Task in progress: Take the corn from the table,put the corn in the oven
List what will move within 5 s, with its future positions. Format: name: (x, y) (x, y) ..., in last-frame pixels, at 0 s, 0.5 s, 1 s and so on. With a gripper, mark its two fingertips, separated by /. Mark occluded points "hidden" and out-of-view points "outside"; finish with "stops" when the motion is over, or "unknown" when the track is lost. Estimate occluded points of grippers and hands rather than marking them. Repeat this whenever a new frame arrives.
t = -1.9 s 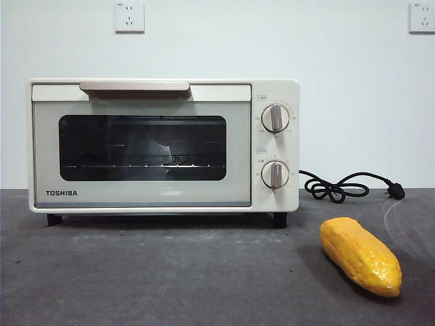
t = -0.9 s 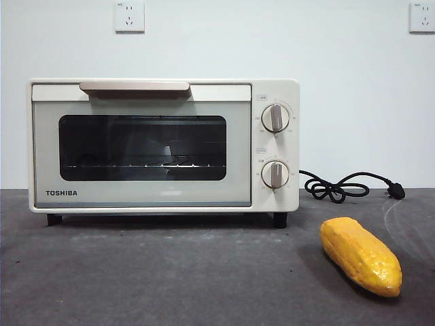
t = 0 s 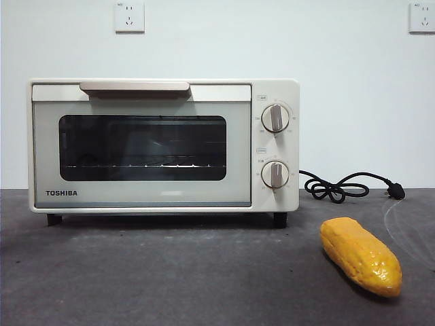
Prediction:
yellow corn cob: (361, 257) (361, 257) (361, 257) (361, 257) (361, 257) (360, 257) (363, 226) (362, 118) (362, 3) hidden hidden
left gripper: outside outside outside outside outside outside outside outside (115, 18)/(117, 14) (123, 55)/(126, 52) (129, 82)/(133, 80)
right gripper: outside outside (346, 50)/(409, 91) (327, 156)/(395, 168) (317, 237)/(386, 228) (328, 264)/(379, 251) (343, 236)/(373, 222) (339, 158)/(371, 149) outside outside outside

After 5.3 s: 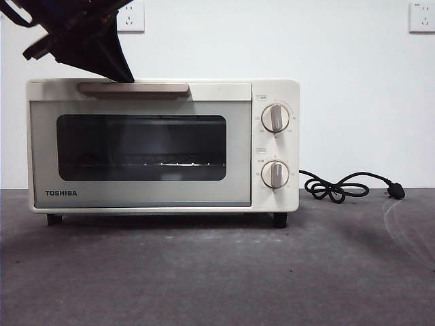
yellow corn cob: hidden hidden hidden hidden (141, 12) (113, 61) (124, 114) (156, 136) (170, 148) (168, 156) (167, 157)
oven door with glass window: (141, 144) (134, 162) (132, 220) stops
left gripper: (129, 84)/(133, 82) (108, 138)/(115, 136) (95, 140)/(102, 138) outside outside outside outside outside outside outside outside
right gripper: outside outside outside outside (116, 1)/(153, 7) (103, 75)/(127, 61) (117, 128)/(133, 108) (151, 148)/(163, 126) (165, 160)/(180, 126) (162, 165)/(185, 120) (166, 147)/(197, 107)

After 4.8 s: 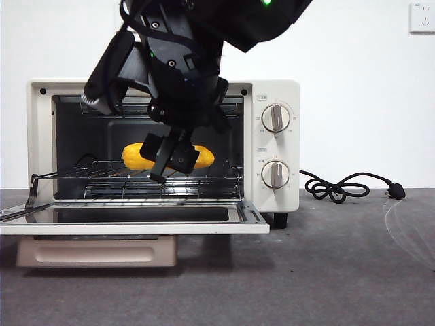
yellow corn cob: (167, 157) (167, 157) (167, 157) (167, 157) (167, 157) (167, 157) (167, 157) (167, 157) (167, 157) (167, 157) (170, 147)
oven door with glass window: (132, 223) (132, 223) (132, 223) (132, 223) (132, 223) (132, 223) (132, 223) (132, 223) (132, 223) (132, 222) (134, 171)
right gripper: (162, 162)/(190, 120) (173, 120)/(210, 86) (204, 119)/(226, 91) (231, 24)/(237, 23) outside outside (328, 11)/(322, 6) (331, 19)/(324, 13) (333, 22)/(325, 14) stops

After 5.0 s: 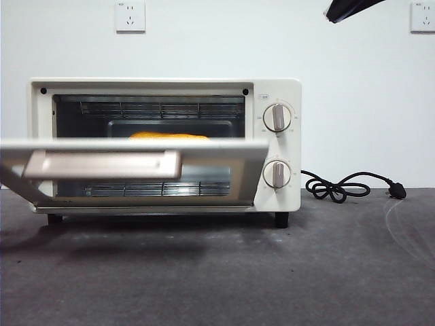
oven door with glass window: (134, 173) (139, 143) (142, 145) stops
right gripper: (334, 22)/(326, 15) (334, 22)/(326, 15) (332, 21)/(324, 14) (337, 26)/(329, 19) (346, 34)/(338, 27) (347, 35)/(338, 27) (347, 35)/(339, 27) (351, 37)/(343, 30) (351, 37)/(343, 30) (352, 37)/(343, 30) (360, 39)/(352, 32)

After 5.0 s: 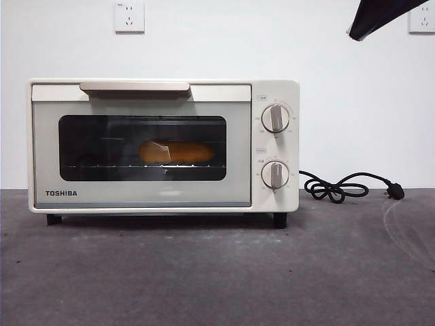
right gripper: (358, 40)/(349, 33) (428, 14)/(424, 8) outside outside outside outside outside outside outside outside outside

